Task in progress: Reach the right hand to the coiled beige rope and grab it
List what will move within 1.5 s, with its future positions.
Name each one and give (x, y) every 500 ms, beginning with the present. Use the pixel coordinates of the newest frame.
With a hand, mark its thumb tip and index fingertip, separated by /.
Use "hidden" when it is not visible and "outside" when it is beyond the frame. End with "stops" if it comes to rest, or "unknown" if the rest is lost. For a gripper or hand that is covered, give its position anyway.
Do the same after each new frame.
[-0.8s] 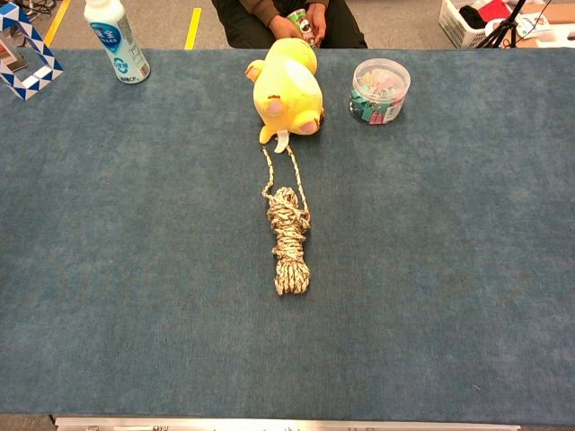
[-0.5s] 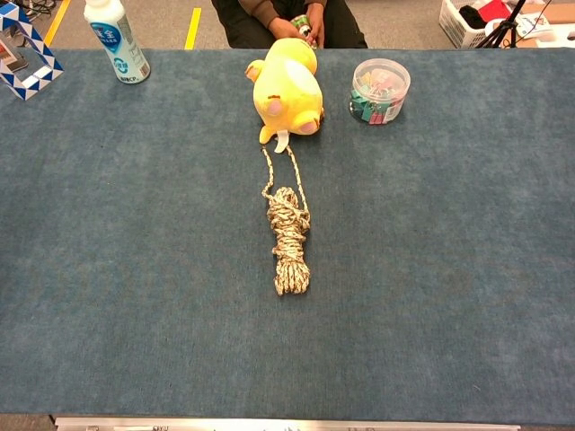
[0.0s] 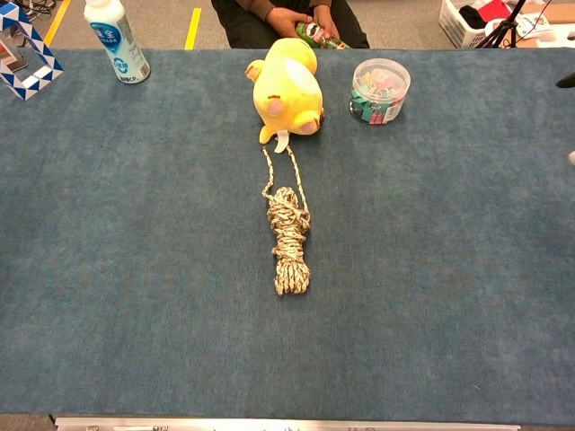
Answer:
green snack can: (322, 38) (295, 25) stops
black and white robot hand: (571, 157)/(573, 54) (446, 159)/(418, 61) (378, 166)/(308, 98) (355, 183)/(271, 120)
human hand on the left: (310, 18)/(298, 36) (282, 16)/(278, 28) (285, 7)/(282, 23) (291, 6)/(288, 21)
human hand on the right: (322, 29)/(333, 39) (313, 38)/(321, 45) (314, 40)/(321, 47) (312, 35)/(314, 46)

